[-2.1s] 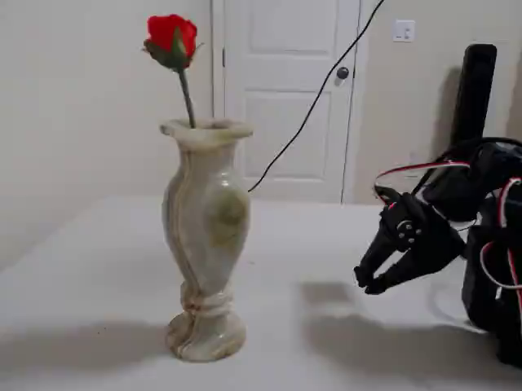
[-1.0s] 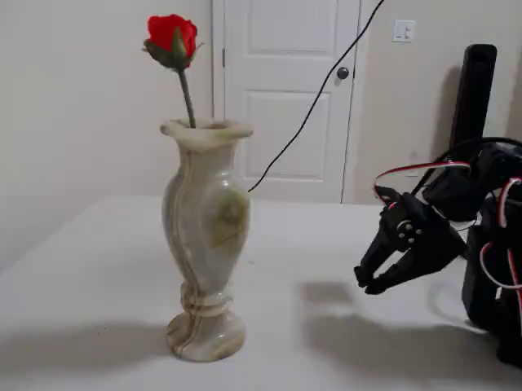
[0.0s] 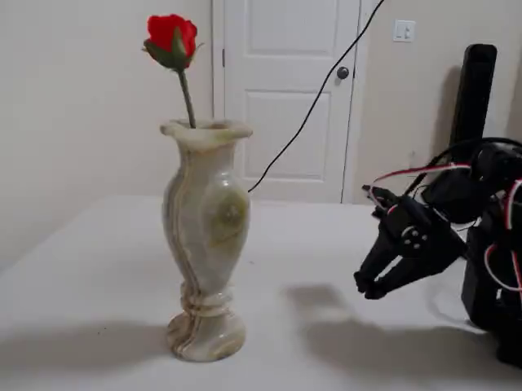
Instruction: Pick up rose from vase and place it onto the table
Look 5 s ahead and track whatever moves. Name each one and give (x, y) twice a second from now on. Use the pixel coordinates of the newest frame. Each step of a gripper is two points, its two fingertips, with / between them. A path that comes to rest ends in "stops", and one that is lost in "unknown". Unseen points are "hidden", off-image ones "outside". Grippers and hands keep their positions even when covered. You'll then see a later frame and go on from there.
red rose with green stem: (186, 102) (186, 102) (186, 102) (186, 102) (189, 97) (210, 69) (253, 33) (319, 79) (347, 135) (318, 207) (302, 236)
gripper: (365, 296)/(363, 295) (370, 298)/(369, 298) (309, 115)/(304, 111) (221, 83)/(205, 72) (179, 98)/(166, 92) (182, 39)/(182, 39) outside (323, 20)/(323, 20) (321, 140)/(321, 140) (292, 194)/(292, 194) (265, 233)/(265, 233)

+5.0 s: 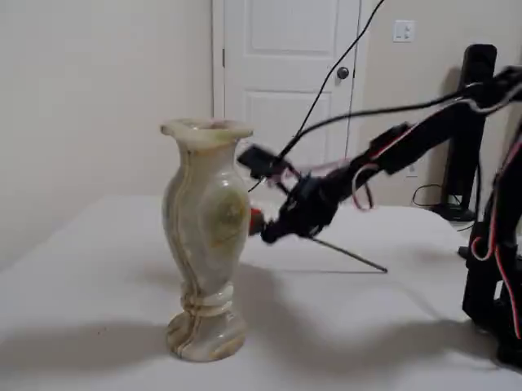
red rose with green stem: (302, 236) (293, 252) (289, 254) stops
gripper: (265, 233)/(265, 233) (249, 254)/(247, 255) (245, 255)/(227, 267) (248, 228)/(233, 232) (297, 196)/(296, 196) (334, 232)/(334, 232) (354, 282)/(354, 281) (360, 300)/(360, 300) stops

